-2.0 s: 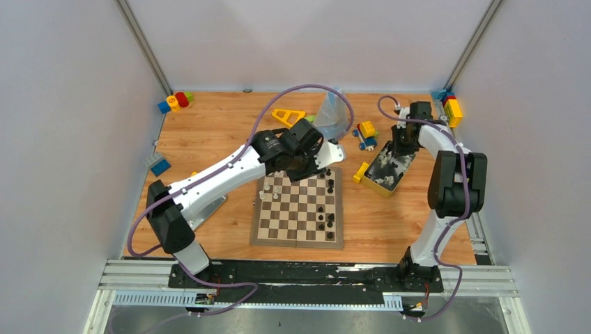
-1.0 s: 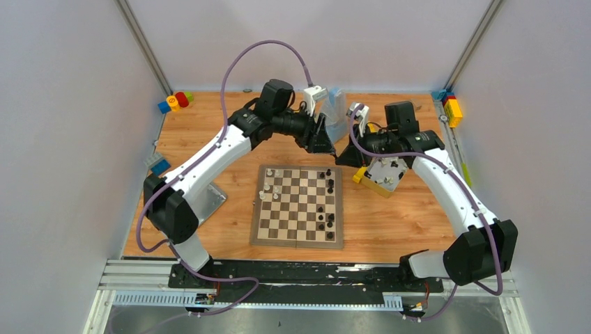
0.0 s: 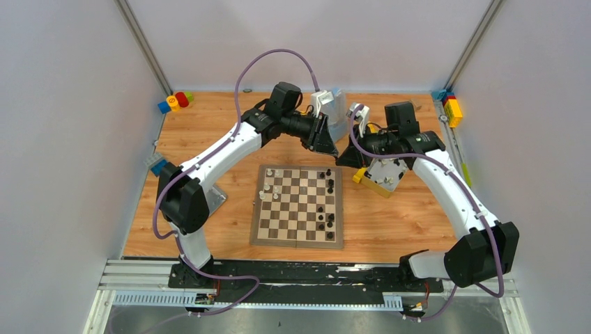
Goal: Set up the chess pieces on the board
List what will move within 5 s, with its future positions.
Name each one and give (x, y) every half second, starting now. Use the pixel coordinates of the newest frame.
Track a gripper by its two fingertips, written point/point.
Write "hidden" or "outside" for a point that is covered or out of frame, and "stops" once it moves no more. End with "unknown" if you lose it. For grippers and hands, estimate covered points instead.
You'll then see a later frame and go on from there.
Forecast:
black chess piece: (335, 156) (332, 154) (320, 136) (318, 130) (318, 128) (318, 127) (319, 129) (319, 131) (319, 131) (319, 132) (324, 137)
robot's left gripper: (336, 152)/(339, 154) (327, 145)/(327, 145) (313, 128)/(313, 128) (314, 123)/(314, 123) (315, 123)/(315, 123) (316, 123)/(316, 123) (318, 126)/(319, 126) (318, 128)/(318, 128) (318, 127)/(318, 127) (318, 127)/(318, 127) (317, 132)/(318, 132)
robot's right gripper: (336, 162)/(337, 160) (338, 157)/(345, 148) (330, 131)/(337, 125) (326, 129)/(329, 127) (322, 130)/(324, 129) (321, 131)/(322, 131) stops

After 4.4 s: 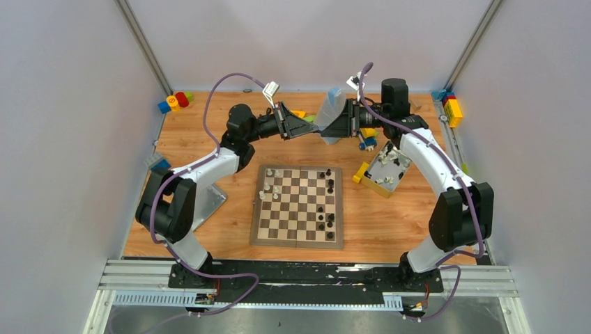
black chess piece: (319, 131) (323, 137) (328, 142) (331, 153) (330, 179) (331, 192) (331, 196) (331, 199) (331, 202) stops
robot's left gripper: (318, 127)/(318, 127) (317, 130)/(318, 130) (314, 138)/(318, 139) (285, 124)/(298, 134) (241, 126)/(263, 139) (228, 128)/(252, 142) stops
robot's right gripper: (321, 134)/(322, 133) (323, 134)/(323, 133) (328, 136)/(329, 136) (336, 153)/(338, 151) (336, 182)/(337, 180) (333, 192)/(334, 190) (333, 196)/(334, 193) (333, 198)/(333, 196) (333, 200)/(333, 198) (333, 203)/(334, 201) (333, 206)/(334, 204)

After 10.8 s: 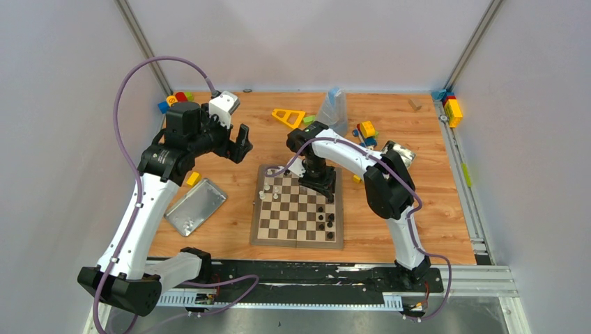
yellow tin of chess pieces: (388, 170) (388, 170) (388, 170) (387, 171) (385, 176) (383, 181) (380, 187) (377, 194) stops
robot's right gripper: (331, 198)/(333, 194) (331, 199)/(333, 194) (328, 198)/(330, 193) (336, 168)/(340, 162) (384, 155)/(392, 153) (377, 171)/(381, 171) (372, 204)/(375, 202) (378, 201)/(384, 196) (376, 174)/(384, 172) (374, 171)/(381, 170) (372, 175)/(378, 175)

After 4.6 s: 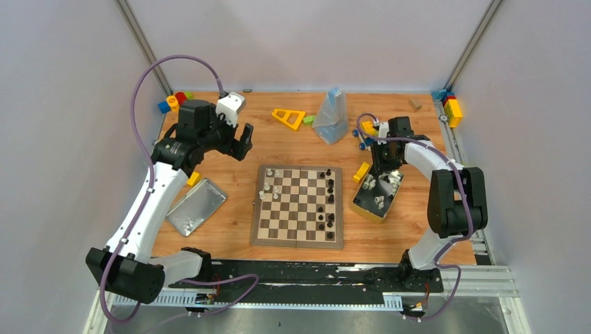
black chess piece: hidden hidden hidden hidden (346, 172) (324, 173) (311, 175) (311, 176) (310, 176) (310, 165) (309, 148)
robot's left gripper: (227, 131)/(251, 144) (228, 131)/(251, 145) (228, 131)/(251, 145) (228, 131)/(252, 145) (263, 140)/(275, 156) (295, 156)/(300, 166) (306, 166)/(308, 170) (310, 171)/(311, 173) (310, 173)/(311, 174) (310, 172)/(310, 172) (303, 143)/(303, 143)
robot's right gripper: (374, 171)/(380, 170) (372, 175)/(378, 174) (375, 174)/(378, 174) (380, 177)/(383, 177) (359, 182)/(361, 181) (320, 181)/(320, 179) (313, 184)/(314, 182) (313, 184)/(313, 182) (312, 185)/(313, 182) (317, 180)/(321, 171) (317, 151)/(323, 142)

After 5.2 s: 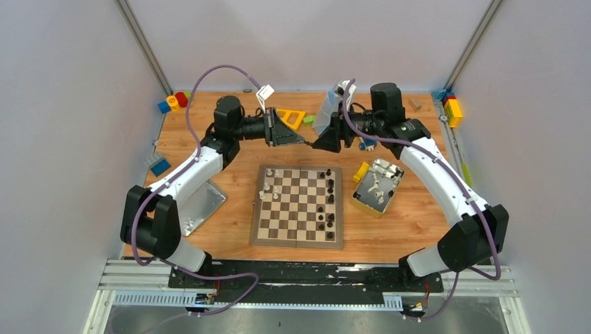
black chess piece: (308, 144) (306, 138) (306, 134) (307, 134) (316, 140) (329, 172) (333, 193) (332, 201) (331, 206) stops
robot's left gripper: (303, 139)/(304, 139) (302, 134)/(303, 134) (302, 130)/(303, 130) (303, 131)/(303, 131) (299, 134)/(304, 136) (272, 121)/(287, 129) (241, 126)/(262, 134) (232, 127)/(255, 137) (228, 127)/(251, 135) stops
robot's right gripper: (313, 145)/(319, 137) (308, 137)/(312, 132) (308, 136)/(309, 134) (308, 136)/(309, 135) (319, 139)/(319, 138) (338, 173)/(339, 171) (337, 196)/(338, 193) (336, 202)/(337, 199) (335, 205)/(335, 203) stops

